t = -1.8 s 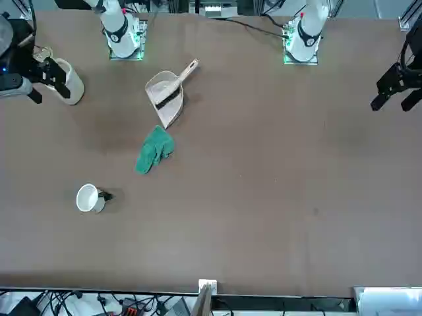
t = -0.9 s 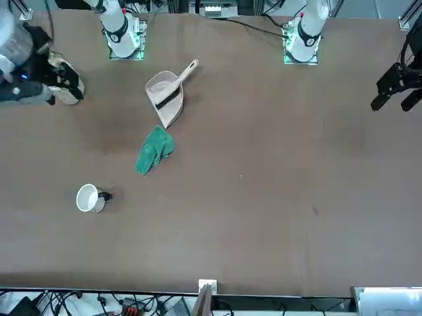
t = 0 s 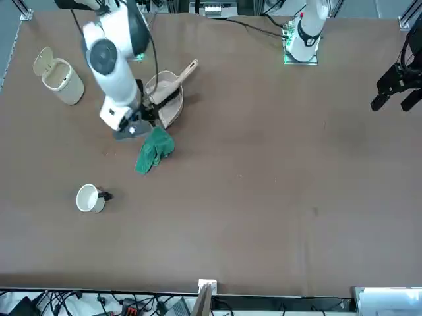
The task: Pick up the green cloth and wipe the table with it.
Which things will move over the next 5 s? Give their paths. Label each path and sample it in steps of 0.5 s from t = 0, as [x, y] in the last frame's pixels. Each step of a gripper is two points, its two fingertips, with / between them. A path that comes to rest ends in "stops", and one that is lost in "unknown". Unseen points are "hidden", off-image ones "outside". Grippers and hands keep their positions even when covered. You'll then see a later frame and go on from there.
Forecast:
green cloth: [155, 149] [155, 149] [155, 149] [155, 149] [149, 151] [138, 155] [127, 159] [102, 151] [83, 144] [84, 147] [92, 150]
left gripper: [137, 129]/[158, 124] [149, 144]/[166, 140] [153, 144]/[165, 141] [157, 145]/[165, 142] [153, 146]/[158, 144] [141, 148]/[145, 147] [129, 151]/[133, 149] [104, 142]/[108, 141] [83, 134]/[87, 134] [84, 136]/[88, 136] [96, 141]/[100, 141]

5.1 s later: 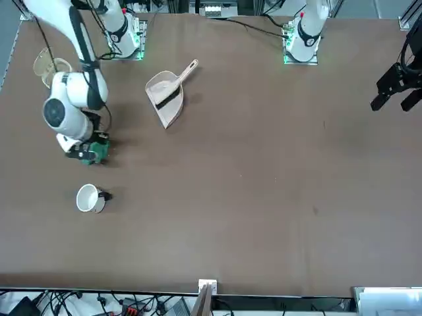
green cloth: [96, 150] [115, 150] [129, 152] [113, 151] [97, 150] [95, 149] [105, 150] [125, 149] [144, 147] [127, 148] [107, 146]
left gripper: [100, 142]/[104, 142] [121, 143]/[125, 142] [134, 144]/[138, 144] [113, 144]/[117, 143] [93, 145]/[96, 143] [91, 144]/[94, 142] [104, 145]/[107, 143] [126, 144]/[129, 142] [145, 140]/[148, 139] [121, 144]/[124, 142] [100, 141]/[102, 139]

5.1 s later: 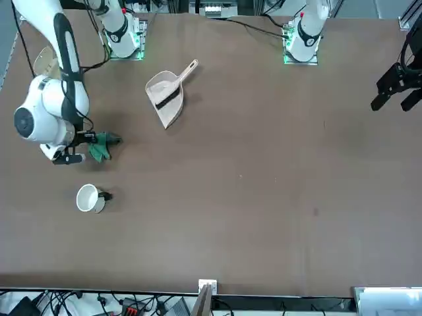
green cloth: [102, 145] [110, 155] [135, 160] [162, 158] [167, 159] stops
left gripper: [94, 140]/[97, 138] [107, 144]/[110, 142] [135, 146]/[138, 145] [162, 148]/[166, 147] [168, 152]/[172, 151] [168, 154]/[173, 153] [162, 156]/[176, 153] [151, 160]/[172, 158] [124, 158]/[148, 159] [90, 148]/[117, 149] [68, 130]/[95, 129]

